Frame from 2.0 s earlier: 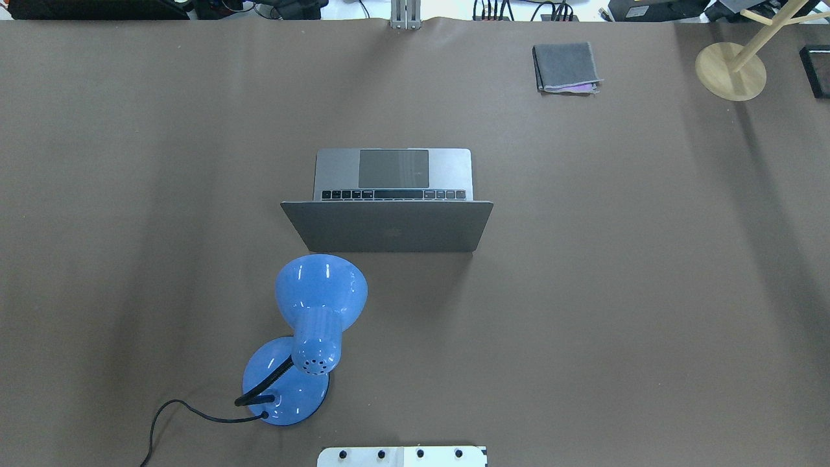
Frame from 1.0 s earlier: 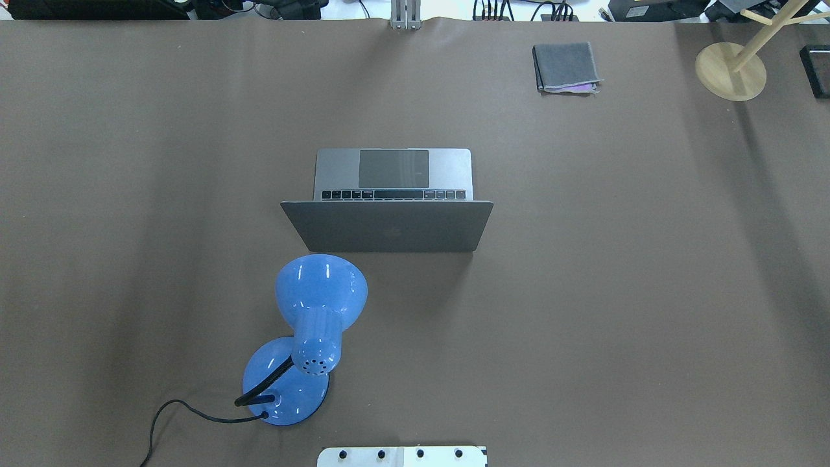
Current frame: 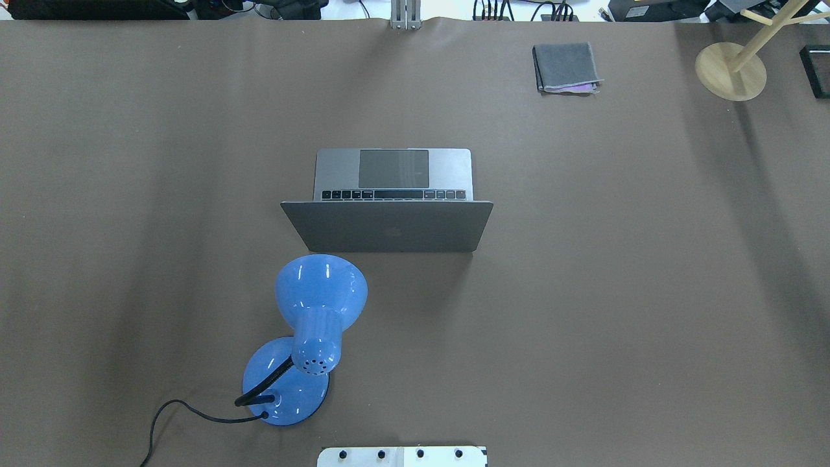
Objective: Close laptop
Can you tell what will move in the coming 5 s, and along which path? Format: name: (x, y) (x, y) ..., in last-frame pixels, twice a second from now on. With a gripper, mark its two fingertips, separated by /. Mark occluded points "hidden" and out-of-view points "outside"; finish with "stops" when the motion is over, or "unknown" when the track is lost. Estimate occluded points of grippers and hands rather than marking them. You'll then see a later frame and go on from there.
robot's left gripper: outside outside outside (40, 110)/(90, 100) (120, 136)/(158, 122) (210, 177)/(210, 177) (260, 216)/(260, 216) (277, 243)/(277, 243) (293, 255)/(293, 255) (308, 256)/(308, 256) (324, 248)/(324, 248)
robot's right gripper: outside outside (747, 94)/(796, 95) (657, 111)/(702, 120) (599, 159)/(623, 166) (575, 211)/(575, 211) (537, 264)/(537, 264) (521, 285)/(521, 285) (495, 292)/(495, 292) (479, 277)/(479, 277) (463, 241)/(463, 241)

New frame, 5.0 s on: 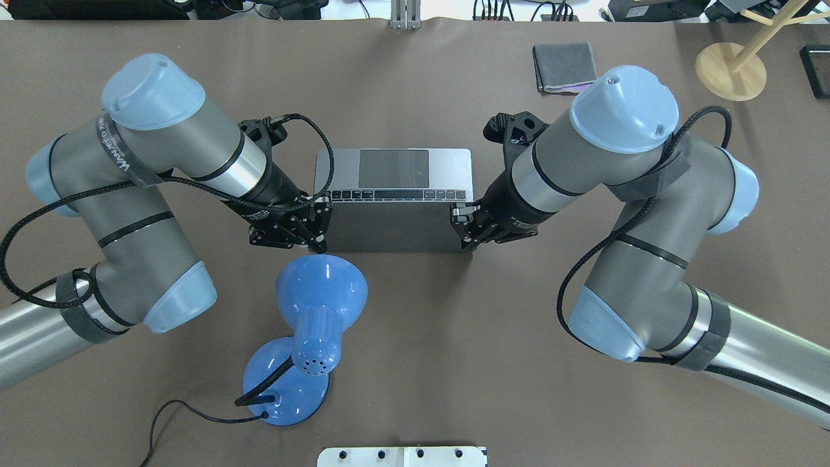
robot's left gripper: (323, 248)/(323, 248) (336, 236)/(336, 236) (344, 206)/(344, 206) (339, 178)/(339, 178) (341, 167)/(341, 167) (337, 167)/(337, 167) (336, 167)/(336, 167) (335, 166)/(335, 166) (333, 154)/(333, 154) (277, 109)/(285, 105) (120, 85)/(162, 73)
robot's right gripper: (466, 246)/(466, 246) (456, 200)/(456, 200) (456, 180)/(456, 180) (444, 164)/(444, 164) (444, 155)/(444, 155) (439, 158)/(439, 158) (437, 169)/(437, 169) (430, 150)/(431, 150) (457, 111)/(468, 113) (560, 93)/(606, 95) (677, 87)/(728, 82)

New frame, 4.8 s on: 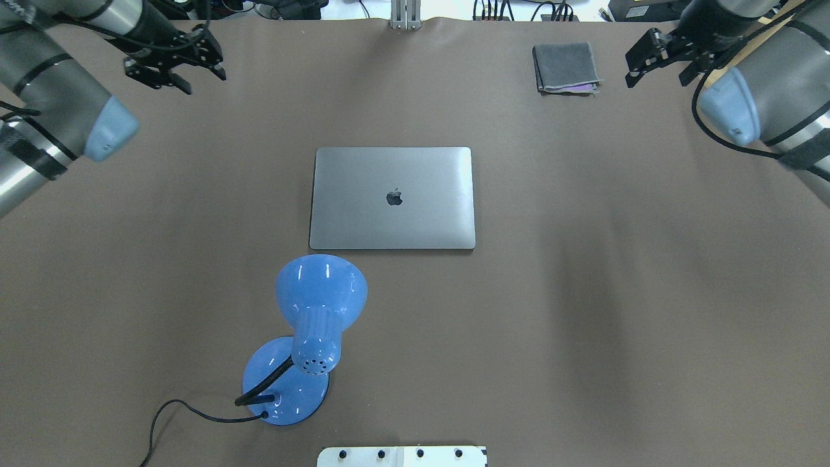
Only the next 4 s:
robot's left gripper: (192, 90)/(220, 79) (6, 86)/(61, 79) outside outside outside stops
robot's right gripper: (632, 84)/(681, 82) (744, 114)/(796, 104) (827, 155)/outside outside outside outside stops

